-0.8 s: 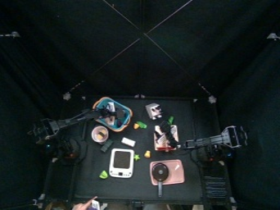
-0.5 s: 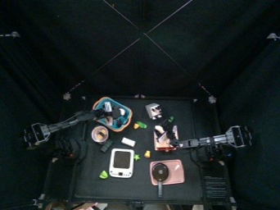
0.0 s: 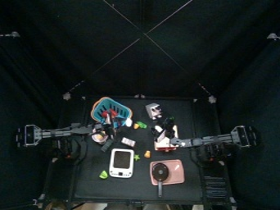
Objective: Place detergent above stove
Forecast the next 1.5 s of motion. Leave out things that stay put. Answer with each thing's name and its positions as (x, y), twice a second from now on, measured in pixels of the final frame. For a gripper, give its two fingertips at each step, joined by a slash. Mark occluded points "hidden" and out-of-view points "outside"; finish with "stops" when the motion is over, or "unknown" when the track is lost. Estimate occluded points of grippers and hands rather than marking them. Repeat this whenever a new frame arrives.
white detergent bottle: (128, 122) (135, 132) (138, 132) (141, 133)
left gripper: (126, 125)/(125, 120) (133, 135)/(132, 129) (136, 136)/(136, 130) (139, 136)/(139, 130)

